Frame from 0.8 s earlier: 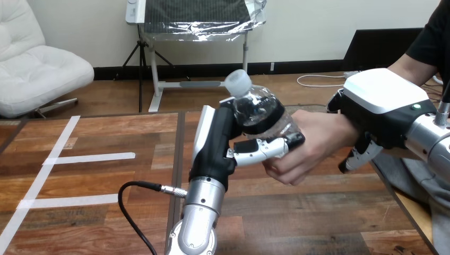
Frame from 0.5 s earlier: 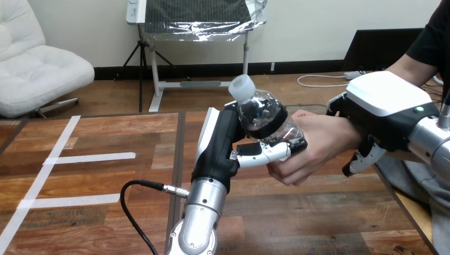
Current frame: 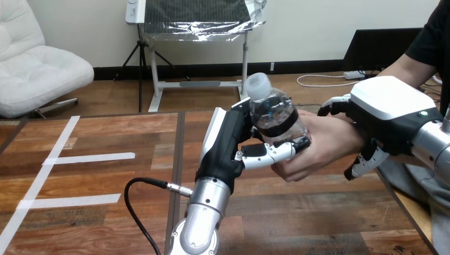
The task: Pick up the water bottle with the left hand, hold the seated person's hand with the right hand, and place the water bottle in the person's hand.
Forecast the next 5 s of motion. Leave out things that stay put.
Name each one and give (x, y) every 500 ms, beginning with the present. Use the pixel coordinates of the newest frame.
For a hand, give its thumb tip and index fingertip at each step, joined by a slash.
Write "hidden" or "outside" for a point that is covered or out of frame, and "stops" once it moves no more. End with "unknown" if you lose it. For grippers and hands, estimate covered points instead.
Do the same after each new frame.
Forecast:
clear plastic water bottle with black band: (278, 118) (285, 118) (290, 118) (294, 114) (291, 123) (286, 132) (277, 143) (262, 156) (274, 154) (309, 150) (328, 153)
left robot hand: (309, 141)/(273, 101) (314, 143)/(277, 97) (328, 142)/(283, 85) (333, 130)/(281, 66) (313, 142)/(265, 78) (288, 147)/(248, 86) (257, 141)/(229, 87) (234, 139)/(217, 85) (218, 157)/(205, 105) (215, 171)/(198, 120) (218, 173)/(198, 121)
right robot hand: (347, 176)/(320, 113) (347, 179)/(318, 111) (344, 178)/(315, 102) (337, 172)/(314, 91) (314, 168)/(303, 94) (297, 161)/(294, 98) (290, 148)/(289, 102) (283, 139)/(271, 91) (280, 137)/(261, 87) (281, 139)/(261, 90) (280, 141)/(262, 92)
human hand on the right: (288, 115)/(271, 159) (293, 116)/(274, 159) (295, 118)/(275, 159) (299, 118)/(274, 156) (297, 121)/(274, 155) (295, 125)/(273, 158) (293, 128)/(269, 166) (284, 146)/(261, 179) (287, 156)/(267, 182) (309, 162)/(289, 187) (324, 168)/(301, 192)
human hand on the left: outside outside outside outside outside (304, 121)/(298, 130) (297, 126)/(292, 134) (294, 127)/(294, 141) (294, 127)/(296, 143) stops

